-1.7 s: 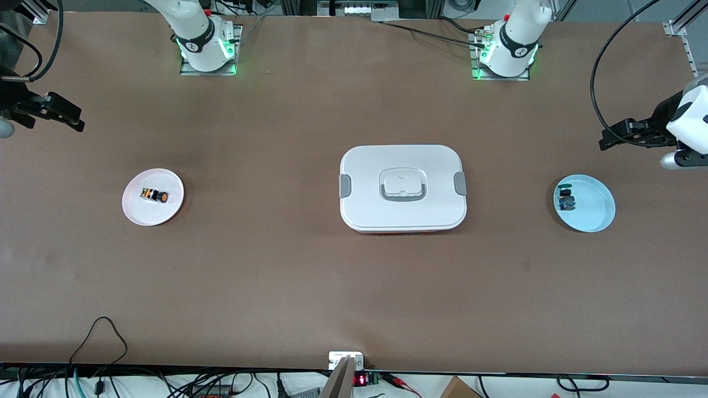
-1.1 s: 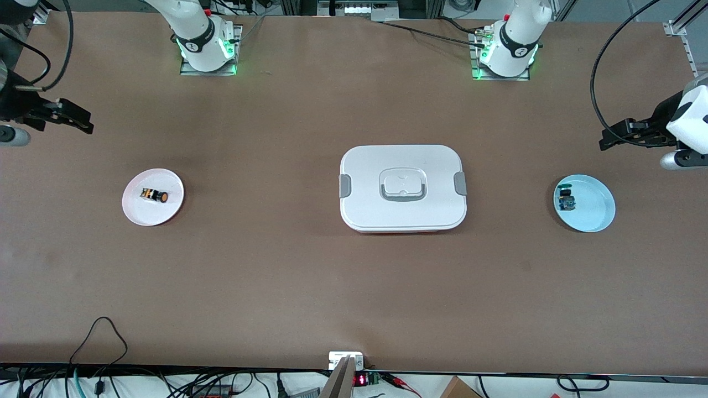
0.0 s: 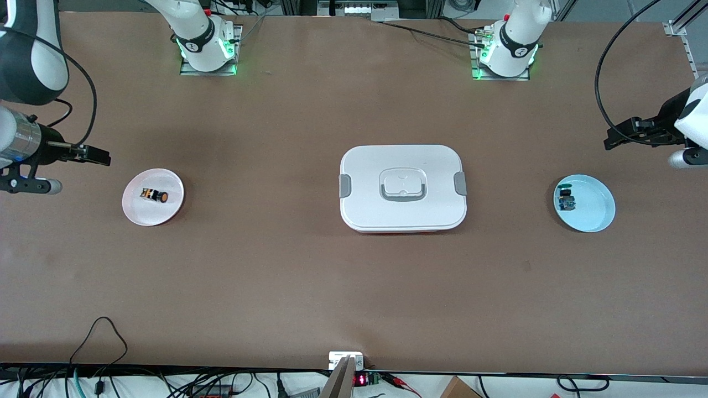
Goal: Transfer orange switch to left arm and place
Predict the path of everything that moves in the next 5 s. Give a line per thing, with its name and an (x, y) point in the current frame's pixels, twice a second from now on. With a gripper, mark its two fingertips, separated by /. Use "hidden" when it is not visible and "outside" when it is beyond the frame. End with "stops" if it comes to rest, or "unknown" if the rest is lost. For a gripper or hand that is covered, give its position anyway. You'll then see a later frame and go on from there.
robot's right gripper: (69, 157)/(107, 162) (82, 172)/(119, 176) (109, 186)/(142, 189) (117, 186)/(148, 190) (124, 190)/(153, 194) (132, 193)/(160, 198) (138, 195)/(166, 199) (144, 194)/(171, 197) (147, 193)/(171, 196) (148, 193)/(169, 194) (131, 189)/(153, 190)

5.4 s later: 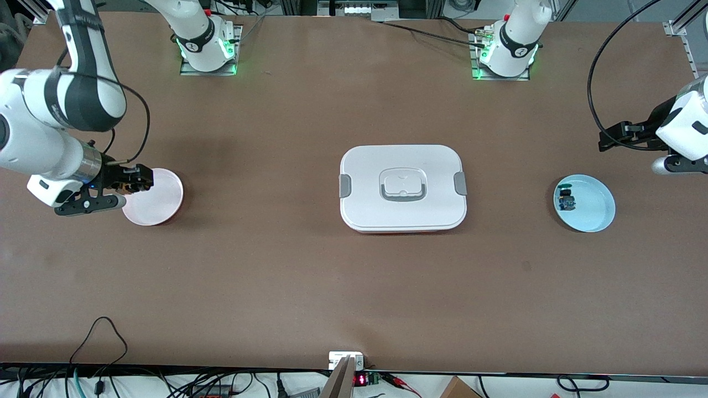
orange and black switch: (136, 180) (159, 171) (208, 161) (259, 151) (308, 141) (330, 141) (352, 141) (361, 140) stops
robot's left gripper: (601, 147)/(646, 146) (568, 123)/(601, 126) (527, 130)/(531, 132) (460, 137)/(459, 140) (383, 148)/(386, 150) (357, 150)/(360, 150) (339, 151)/(344, 151) (348, 155)/(350, 155) (359, 152)/(359, 152) (355, 145)/(357, 145) (354, 142)/(355, 143)
robot's right gripper: (124, 186)/(150, 182) (147, 185)/(174, 172) (197, 166)/(221, 143) (266, 157)/(279, 124) (314, 163)/(319, 126) (343, 168)/(347, 131) (364, 160)/(367, 122) stops

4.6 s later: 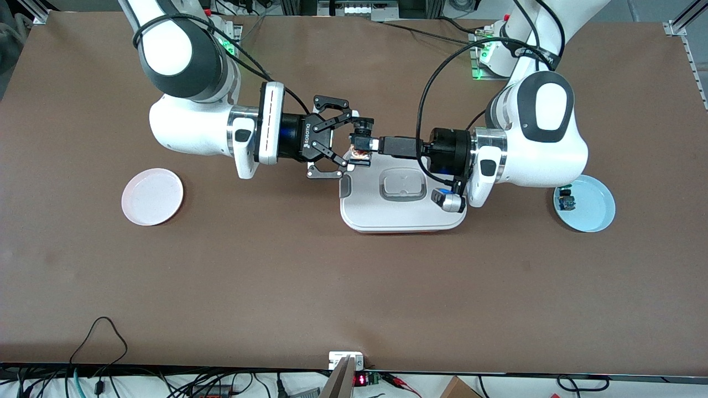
orange and black switch: (361, 140) (361, 141) (365, 143) (385, 146) (435, 149) (521, 155) (568, 175) (605, 194) (605, 206) (603, 208) (600, 210)
robot's left gripper: (355, 143)/(356, 144) (354, 142)/(356, 143) (356, 142)/(357, 143) (374, 149)/(374, 149) (427, 150)/(429, 151) (522, 155)/(527, 156) (588, 165)/(599, 166) (597, 194)/(609, 195) (599, 209)/(610, 211) stops
robot's right gripper: (370, 161)/(373, 124) (369, 161)/(372, 123) (369, 161)/(373, 122) (363, 168)/(368, 119) (328, 174)/(331, 125) (237, 190)/(238, 144) (216, 191)/(218, 149) (193, 183)/(200, 145) (184, 182)/(196, 157) (169, 182)/(192, 169) (121, 178)/(156, 172)

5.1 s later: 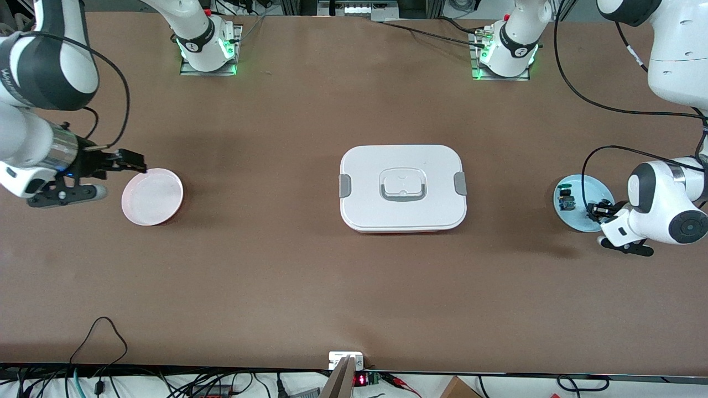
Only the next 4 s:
robot's left gripper: (593, 208)/(614, 212) (598, 202)/(635, 208) (617, 145)/(659, 149) (628, 134)/(677, 138) (615, 130)/(660, 133) (585, 115)/(629, 117) (582, 121)/(625, 121) (581, 120)/(624, 121) (587, 124)/(632, 125)
robot's right gripper: (105, 175)/(142, 169) (52, 161)/(90, 164) (37, 156)/(79, 160) (48, 153)/(89, 156) (53, 152)/(95, 153) stops

